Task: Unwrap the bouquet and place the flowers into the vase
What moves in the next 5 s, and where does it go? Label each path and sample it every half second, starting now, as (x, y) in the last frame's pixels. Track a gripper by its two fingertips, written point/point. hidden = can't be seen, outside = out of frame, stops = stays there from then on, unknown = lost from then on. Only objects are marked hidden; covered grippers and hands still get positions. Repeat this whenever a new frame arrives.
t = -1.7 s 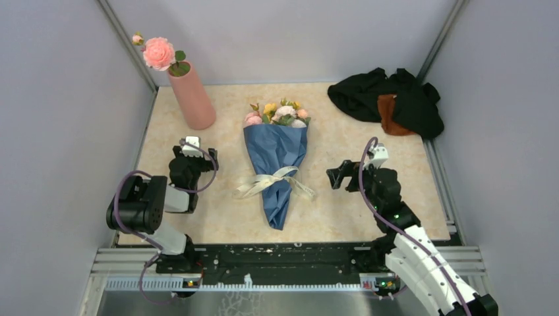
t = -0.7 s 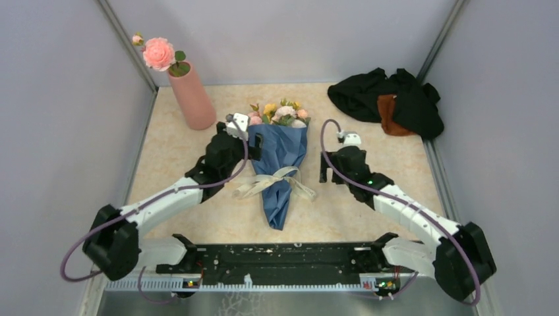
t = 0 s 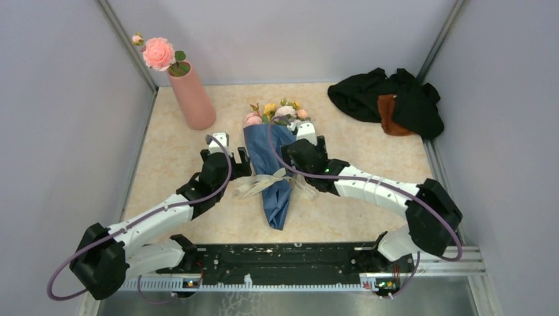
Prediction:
robot's left gripper: (225, 160)/(248, 158) (233, 178)/(254, 177) (238, 181)/(256, 180) (241, 182)/(257, 181) (243, 182)/(260, 181) (250, 178)/(264, 173) (256, 180)/(262, 176) (257, 181)/(260, 179) (257, 178)/(261, 176) (261, 174)/(263, 173) (263, 167)/(263, 167)
robot's right gripper: (290, 160)/(313, 154) (280, 165)/(298, 160) (291, 167)/(292, 167) (294, 158)/(295, 158) (297, 156)/(298, 156) (299, 160)/(299, 160) (300, 162)/(300, 162) (300, 162)/(300, 162) (302, 163)/(303, 163) (304, 166)/(305, 165) (305, 167)/(305, 167)

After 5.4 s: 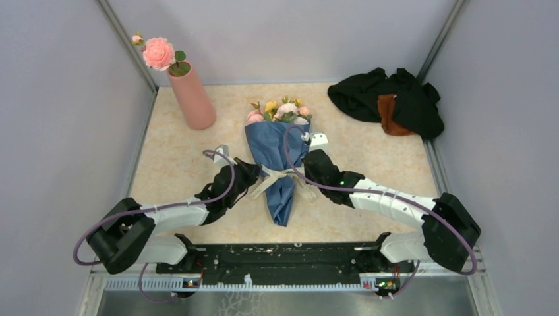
robot's left gripper: (260, 165)/(260, 165) (254, 165)/(257, 163) (249, 179)/(260, 170) (257, 181)/(263, 171) (259, 172)/(262, 167) (259, 162)/(261, 160) (260, 167)/(262, 165) (253, 185)/(258, 175) (259, 178)/(262, 170) (256, 169)/(258, 165) (257, 163)/(257, 163)

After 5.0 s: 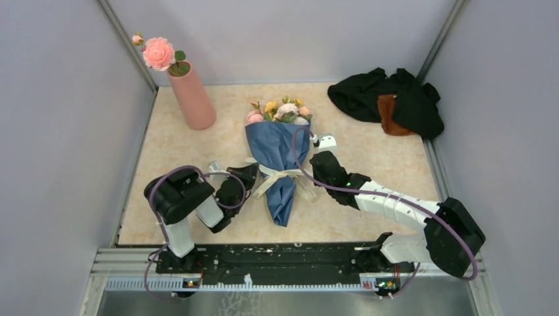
robot's left gripper: (257, 163)/(257, 163) (246, 154)/(246, 154) (230, 160)/(230, 160) (214, 163)/(214, 163) (202, 164)/(202, 164) (192, 164)/(192, 164) (182, 164)/(182, 164) (170, 162)/(170, 162) (177, 166)/(191, 151) (235, 170)/(253, 167) (249, 177)/(268, 177)
robot's right gripper: (318, 170)/(318, 170) (324, 169)/(325, 169) (336, 166)/(336, 166) (352, 157)/(352, 157) (370, 155)/(371, 155) (383, 156)/(384, 156) (393, 150)/(394, 150) (405, 145)/(405, 146) (386, 142)/(398, 150) (326, 148)/(338, 148) (300, 161)/(306, 160)

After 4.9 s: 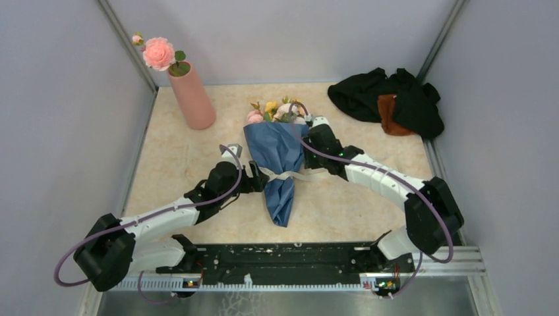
robot's left gripper: (249, 177)/(268, 177) (250, 181)/(269, 181) (251, 183)/(270, 183) (252, 182)/(271, 181) (261, 177)/(262, 177) (259, 173)/(259, 173) (258, 173)/(258, 173) (259, 175)/(259, 175) (259, 176)/(259, 176) (255, 174)/(255, 174) (250, 173)/(250, 173)
robot's right gripper: (303, 161)/(311, 159) (287, 167)/(292, 165) (279, 173)/(283, 172) (283, 182)/(287, 180) (284, 182)/(287, 180) (283, 183)/(286, 182) (284, 183)/(287, 182) (280, 183)/(280, 183) (268, 188)/(268, 188) (267, 191)/(267, 191) (265, 192)/(265, 192)

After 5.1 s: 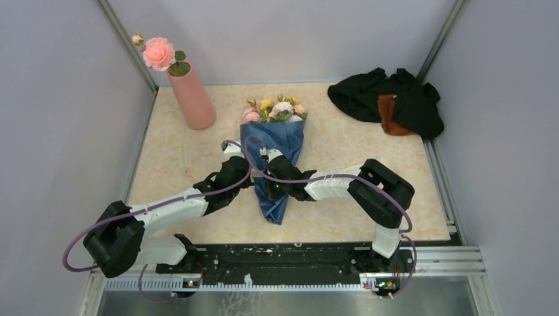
cream ribbon: (268, 176) (262, 175) (253, 175) (247, 175) (245, 177) (243, 179) (243, 179) (243, 179) (243, 179) (241, 178) (236, 170)
robot's left gripper: (249, 172)/(249, 172) (237, 170)/(237, 170) (220, 172)/(220, 172) (197, 171)/(197, 171) (182, 174)/(183, 173) (194, 171)/(207, 162) (207, 174)/(219, 167) (197, 175)/(211, 164) (197, 171)/(210, 160) (197, 164)/(205, 156) (195, 146)/(195, 146)

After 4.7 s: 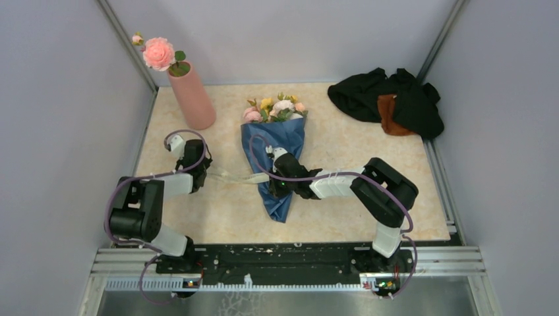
cream ribbon: (240, 178) (233, 162) (222, 154) (206, 155) (200, 164) (196, 174) (194, 179) (196, 175) stops
robot's left gripper: (201, 159)/(201, 159) (184, 128)/(184, 128) (148, 113)/(148, 113) (124, 97)/(124, 97) (84, 81)/(84, 81) (87, 72)/(87, 72) (164, 126)/(164, 126) (189, 149)/(194, 147) (182, 156)/(203, 144) (205, 154)/(228, 146) (229, 163)/(252, 158)
robot's right gripper: (270, 191)/(270, 191) (271, 190)/(271, 190) (272, 190)/(273, 190) (274, 191)/(274, 191) (274, 191)/(274, 191) (273, 192)/(274, 192) (273, 192)/(274, 191) (273, 192)/(274, 191) (274, 192)/(275, 192) (277, 180)/(280, 179) (307, 162)/(309, 161)

